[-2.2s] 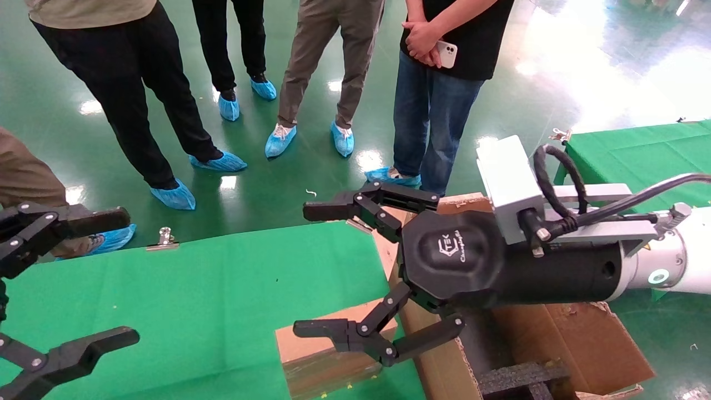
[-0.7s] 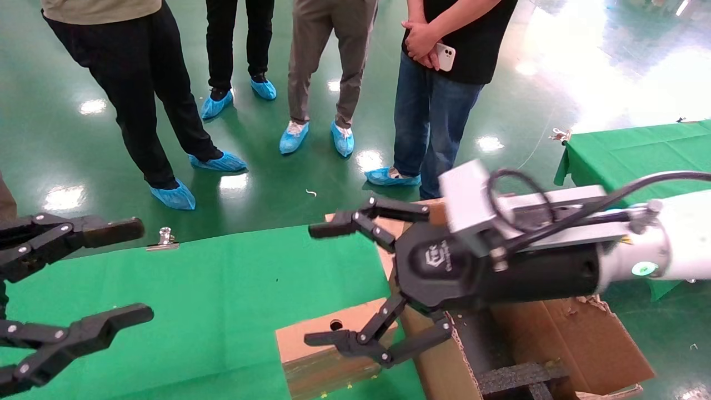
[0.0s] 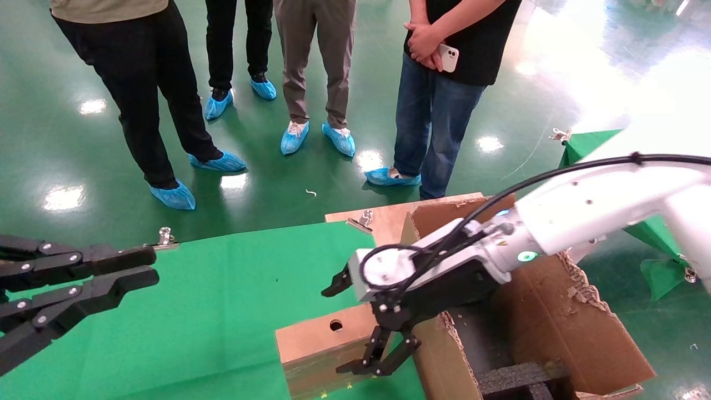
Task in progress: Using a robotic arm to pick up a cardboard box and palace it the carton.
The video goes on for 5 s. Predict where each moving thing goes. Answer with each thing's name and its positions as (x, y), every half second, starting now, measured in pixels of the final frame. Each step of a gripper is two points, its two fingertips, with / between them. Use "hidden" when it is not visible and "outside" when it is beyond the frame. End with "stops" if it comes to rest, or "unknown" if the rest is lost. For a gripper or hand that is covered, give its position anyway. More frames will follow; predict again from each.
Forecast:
small cardboard box: (334, 351) (334, 351) (334, 351) (334, 351) (336, 357) (336, 344) (335, 277) (373, 211) (457, 201) (504, 226) (525, 246)
robot's left gripper: (67, 302)/(65, 275) (68, 291)/(67, 285) (67, 291)/(67, 285) (67, 299)/(65, 278) (59, 325)/(55, 259) (43, 349)/(39, 246) (36, 358)/(33, 242) stops
robot's right gripper: (340, 362)/(328, 302) (350, 370)/(331, 316) (363, 367)/(340, 317) (361, 366)/(340, 319) (355, 361)/(340, 328) (347, 345)/(341, 330) (344, 257)/(340, 245) (367, 197)/(365, 185) (458, 182)/(457, 172) (540, 216)/(540, 207) (544, 232)/(544, 222)

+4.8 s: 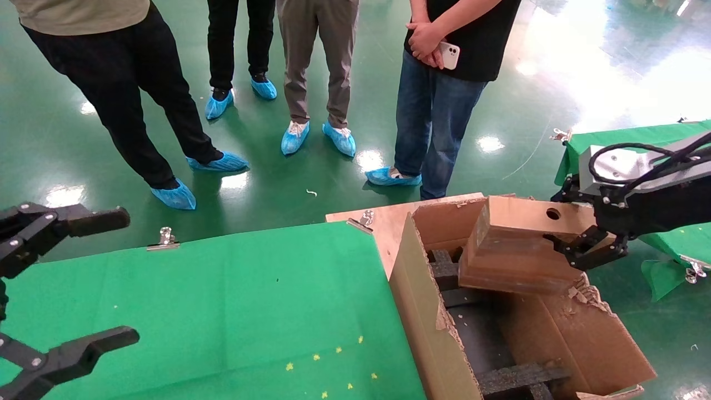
small cardboard box: (527, 246) (522, 247) (545, 250) (559, 261) (565, 271) (562, 272) (558, 278) (548, 285) (538, 294) (532, 304) (529, 310)
robot's right gripper: (545, 230)/(545, 220) (543, 231)/(545, 222) (558, 235)/(563, 229) (569, 242)/(577, 239) (571, 252)/(579, 250) (568, 253)/(576, 251) (564, 259)/(572, 257) (551, 267)/(558, 265) (539, 277)/(546, 275) (529, 292)/(536, 290) (526, 306)/(532, 304)

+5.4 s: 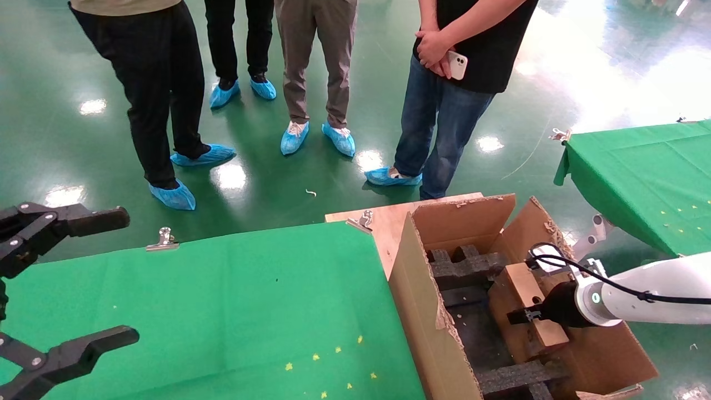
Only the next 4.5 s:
small cardboard box: (527, 316) (527, 316) (522, 322) (515, 333) stops
robot's right gripper: (524, 309)/(530, 307) (523, 309)/(531, 306) (518, 305)/(537, 299) (500, 253)/(530, 243) (453, 180)/(487, 170) (430, 166)/(464, 156) (401, 186)/(432, 170) (356, 218)/(382, 189) (321, 253)/(340, 205) (304, 295)/(314, 216)

